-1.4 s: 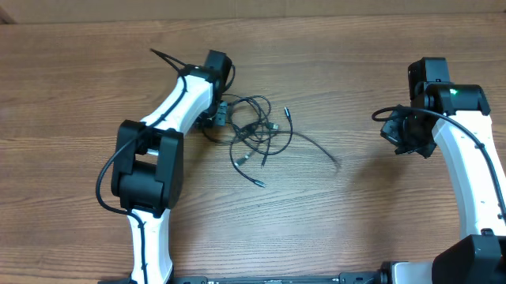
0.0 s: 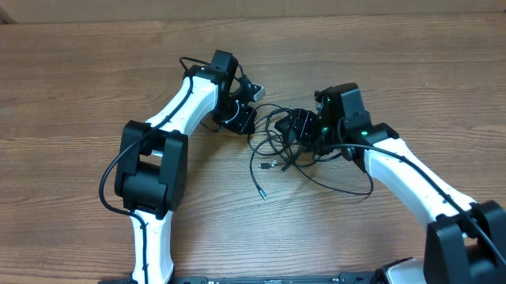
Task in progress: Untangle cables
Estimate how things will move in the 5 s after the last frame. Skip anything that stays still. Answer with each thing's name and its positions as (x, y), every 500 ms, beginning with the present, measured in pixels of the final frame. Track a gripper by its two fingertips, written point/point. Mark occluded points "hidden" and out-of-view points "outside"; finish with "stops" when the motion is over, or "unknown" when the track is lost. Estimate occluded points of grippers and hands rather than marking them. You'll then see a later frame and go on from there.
thick black cable: (274, 147) (279, 142) (278, 136) (269, 135) (265, 132) (261, 128) (266, 127) (275, 141) stops
thin black cable: (304, 155) (308, 149) (302, 142) (291, 141) (290, 143) (293, 145) (298, 139) (306, 149) (310, 152) stops
robot's left gripper: (252, 130)/(254, 131) (255, 131)/(257, 132) (252, 130)/(254, 130) (224, 124)/(226, 124) (235, 120)/(236, 120) (241, 113)/(242, 113) (224, 90)/(224, 90) (220, 101)/(220, 101) (262, 136)/(264, 136) (296, 153)/(304, 156) (317, 161)/(333, 169)
robot's right gripper: (278, 127)/(296, 137) (279, 123)/(279, 123) (294, 110)/(294, 110) (313, 134)/(313, 134) (347, 150)/(347, 150) (363, 155)/(368, 157) (363, 156)/(366, 157) (314, 154)/(342, 160) (344, 157)/(361, 163) (364, 147)/(395, 169) (360, 147)/(391, 169)

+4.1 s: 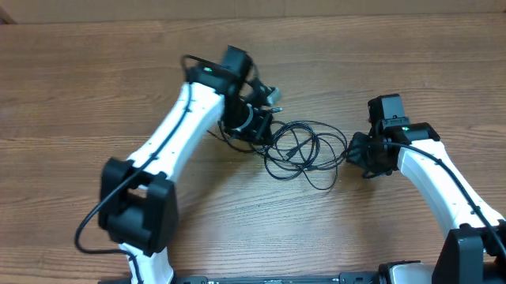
robot's left gripper: (272, 142)/(273, 142) (299, 153)/(310, 158) (317, 161)/(336, 170) (321, 151)/(343, 160) (321, 151)/(342, 160) (320, 151)/(339, 159) (319, 171)/(338, 179) (318, 177)/(336, 186) stops
robot's right gripper: (352, 156)/(363, 161) (362, 147)/(393, 169) stops

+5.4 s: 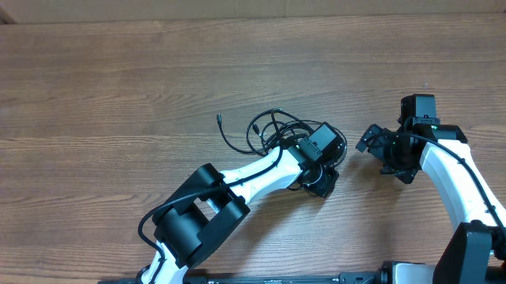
thick black cable: (277, 144) (277, 144) (277, 144) (277, 144) (277, 144) (277, 144) (277, 144) (274, 146) (272, 133) (267, 114) (240, 111)
thin black cable: (310, 153) (310, 154) (310, 154) (310, 154) (310, 154) (310, 154) (310, 154) (309, 153) (305, 149) (300, 145) (297, 145)
robot's left gripper: (320, 181)/(333, 188) (325, 185)/(325, 185) (310, 144)/(310, 144) (271, 131)/(290, 136) (259, 144)/(276, 146) (251, 146)/(266, 148) (256, 146)/(266, 150) (264, 152)/(264, 152) (262, 115)/(263, 116) (250, 102)/(250, 102) (174, 96)/(174, 96)
robot's right gripper: (360, 147)/(391, 168) (360, 147)/(391, 169) (360, 147)/(391, 169) (360, 147)/(391, 169) (348, 148)/(375, 173) (343, 151)/(369, 177) (328, 150)/(356, 172) (327, 151)/(355, 171) (322, 147)/(351, 165) (300, 145)/(322, 153) (298, 141)/(318, 154)

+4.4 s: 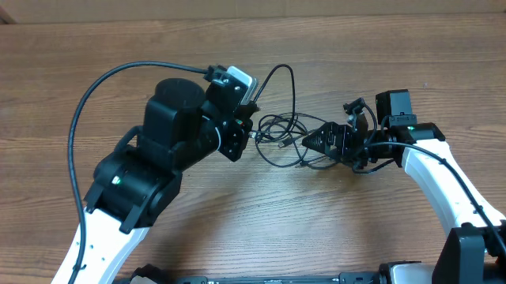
thick black cable: (274, 115) (247, 112) (221, 109) (221, 116) (245, 126) (245, 144) stops
robot's left gripper: (252, 105)/(252, 105) (202, 86)/(202, 86) (110, 112)/(110, 112) (90, 134)/(91, 134) (194, 138)/(195, 138) (218, 136)/(234, 135) (247, 119)/(261, 120) (289, 144)/(294, 145) (279, 140)/(287, 142) (274, 136)/(281, 138) (271, 139)/(273, 139)
robot's right gripper: (305, 144)/(327, 154) (297, 143)/(317, 153) (303, 144)/(328, 159) (330, 147)/(361, 167) (332, 149)/(363, 170) (332, 149)/(364, 170) (352, 144)/(382, 168) (361, 143)/(390, 169) stops

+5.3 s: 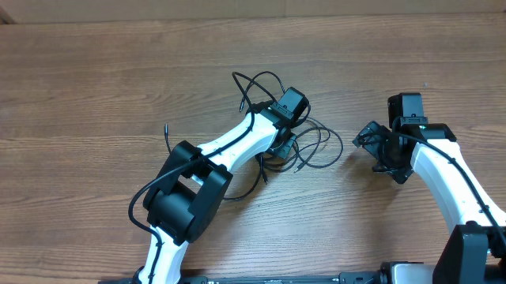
thick black cable: (245, 145) (246, 143) (246, 142) (245, 141) (245, 146) (245, 150) (245, 150) (247, 151) (246, 151) (245, 150) (240, 163)
robot's left gripper: (270, 143)/(272, 144) (267, 138)/(275, 142) (266, 133)/(273, 137) (268, 134)/(275, 138) (278, 143)/(278, 143) (271, 143)/(279, 148) (267, 149)/(274, 153) (268, 152)/(274, 156) (272, 155)/(272, 155) (270, 148)/(271, 148) (271, 121)/(271, 121)

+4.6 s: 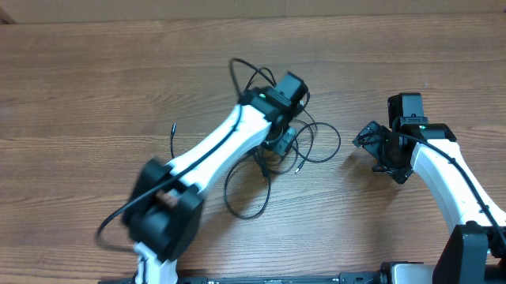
thick black cable: (245, 150) (239, 167) (233, 183) (232, 197) (235, 194) (234, 186) (228, 182) (220, 179) (217, 166) (213, 164) (207, 155)
thin black cable: (301, 143) (295, 142) (289, 142) (285, 150) (286, 151) (286, 151) (282, 151) (276, 149) (275, 147) (276, 150) (280, 154)
robot's left gripper: (271, 138)/(272, 138) (270, 123)/(270, 123) (260, 130)/(261, 130) (275, 148)/(275, 148) (287, 149)/(287, 149) (277, 130)/(277, 130) (249, 108)/(249, 108) (238, 106)/(238, 106) (239, 98)/(239, 98) (236, 114)/(236, 114) (206, 99)/(206, 99)
robot's right gripper: (361, 143)/(390, 169) (357, 146)/(386, 171) (316, 155)/(338, 168) (290, 156)/(303, 159) (289, 161)/(305, 166) (305, 153)/(322, 160) (318, 150)/(340, 159) (286, 147)/(317, 152) (281, 149)/(310, 154) (287, 148)/(313, 159) (304, 158)/(310, 161)

